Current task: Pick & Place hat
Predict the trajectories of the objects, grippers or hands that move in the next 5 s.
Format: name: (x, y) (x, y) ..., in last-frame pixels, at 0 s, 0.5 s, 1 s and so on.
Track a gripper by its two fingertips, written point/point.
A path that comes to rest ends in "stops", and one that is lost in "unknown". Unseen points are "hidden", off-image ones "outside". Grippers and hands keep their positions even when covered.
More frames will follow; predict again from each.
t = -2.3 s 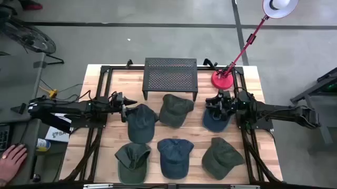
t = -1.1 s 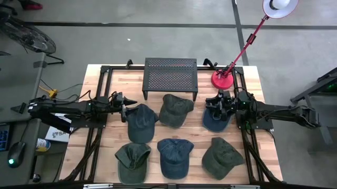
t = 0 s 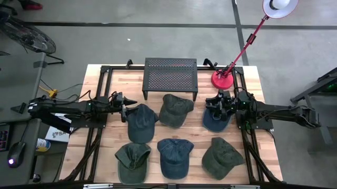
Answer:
blue denim cap: (217, 116) (217, 116) (217, 116) (217, 116) (217, 116) (217, 116) (217, 116) (217, 116) (215, 113) (211, 109) (207, 104)
robot's right gripper: (205, 106)/(205, 100) (205, 106)/(205, 100) (205, 106)/(205, 101) (206, 101)/(207, 98) (212, 98)/(217, 96) (205, 108)/(211, 107) (203, 113)/(209, 111) (200, 114)/(207, 114) (204, 118)/(208, 118) (207, 120)/(207, 120) (206, 113)/(206, 113)

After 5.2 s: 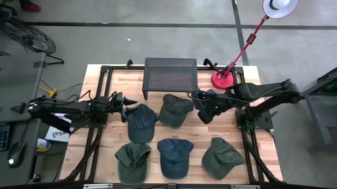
blue denim cap: (205, 102) (191, 97) (181, 106) (179, 106) (169, 100) (157, 93) (150, 90) stops
robot's left gripper: (137, 103)/(138, 109) (137, 103)/(138, 109) (136, 100)/(138, 105) (138, 103)/(138, 109) (143, 99)/(143, 107) (145, 92)/(143, 101) (152, 92)/(149, 101) (153, 92)/(150, 101) (151, 97)/(146, 105) (150, 97)/(148, 102) (148, 102)/(148, 102)
robot's right gripper: (204, 114)/(204, 114) (202, 111)/(202, 110) (199, 118)/(199, 118) (195, 117)/(195, 117) (179, 114)/(180, 114) (171, 104)/(171, 104) (173, 107)/(173, 107) (176, 110)/(176, 110) (175, 108)/(175, 107) (174, 103)/(173, 103) (173, 100)/(172, 96)

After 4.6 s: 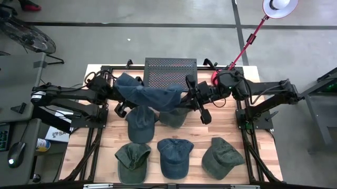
blue denim cap: (149, 93) (149, 92) (157, 90) (165, 88) (169, 88) (170, 89) (170, 89) (170, 88) (175, 91) (180, 82) (182, 75)
robot's left gripper: (150, 98)/(148, 102) (148, 102)/(148, 102) (153, 98)/(153, 99) (156, 99)/(156, 100) (156, 103)/(156, 103) (157, 102)/(157, 102) (157, 102)/(157, 102) (157, 101)/(157, 102) (157, 94)/(157, 98) (153, 86)/(153, 93) (137, 77)/(138, 83)
robot's right gripper: (174, 103)/(174, 103) (173, 98)/(172, 94) (187, 91)/(187, 85) (200, 77)/(201, 69) (190, 81)/(189, 73) (187, 85)/(186, 78) (184, 85)/(183, 78) (184, 81)/(183, 80) (184, 79)/(184, 78) (188, 72)/(188, 71) (190, 64)/(190, 63)

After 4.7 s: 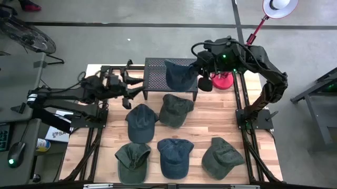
robot's left gripper: (144, 80)/(145, 86) (136, 76)/(137, 83) stops
robot's right gripper: (189, 68)/(189, 67) (189, 62)/(189, 61) (186, 61)/(186, 60) (187, 60)/(187, 60) (187, 62)/(187, 61) (185, 62)/(185, 61) (184, 62)/(184, 62) (186, 59)/(186, 59) (185, 58)/(185, 58) (183, 58)/(183, 57) (185, 58)/(185, 55)

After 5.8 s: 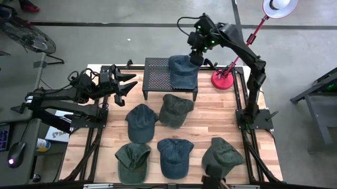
dark green cap: (222, 158) (222, 158) (222, 158) (222, 158) (222, 158) (222, 158) (222, 158) (221, 159) (220, 160) (216, 155) (208, 140)
robot's left gripper: (137, 75)/(138, 82) (139, 79)/(140, 86) (140, 81)/(141, 88) (141, 87)/(141, 93) (142, 91)/(141, 97) (142, 92)/(141, 98) (142, 93)/(141, 99) (142, 93)/(142, 99) (142, 92)/(142, 98) (142, 94)/(141, 100) (143, 91)/(141, 98)
robot's right gripper: (189, 56)/(191, 50) (192, 73)/(194, 67) (190, 91)/(192, 85) (207, 126)/(210, 120) (223, 148)/(227, 144) (230, 153)/(235, 150) (230, 152)/(236, 151) (230, 154)/(235, 152) (232, 153)/(234, 153) (225, 146)/(226, 145) (214, 132)/(215, 131)

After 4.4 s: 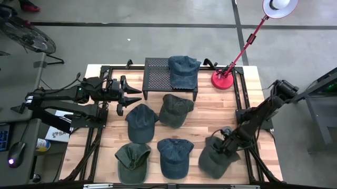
dark green cap: (217, 157) (210, 147) (201, 114) (194, 112) (191, 112) (188, 110) (186, 109) (185, 106) (184, 103) (173, 105) (154, 92)
robot's left gripper: (142, 93)/(142, 99) (141, 92)/(139, 99) (161, 96)/(159, 103) (180, 100)/(178, 107) (193, 95)/(191, 107) (196, 93)/(195, 105) (197, 95)/(196, 107) (196, 99)/(195, 102) (195, 99)/(194, 99) (178, 93)/(178, 94) (162, 77)/(162, 77)
robot's right gripper: (226, 148)/(227, 148) (217, 135)/(218, 134) (206, 118)/(207, 117) (203, 108)/(204, 106) (198, 104)/(198, 102) (194, 102)/(194, 100) (192, 101)/(191, 99) (191, 100)/(191, 98) (191, 99)/(191, 91) (199, 82)/(202, 72) (204, 78)/(208, 69)

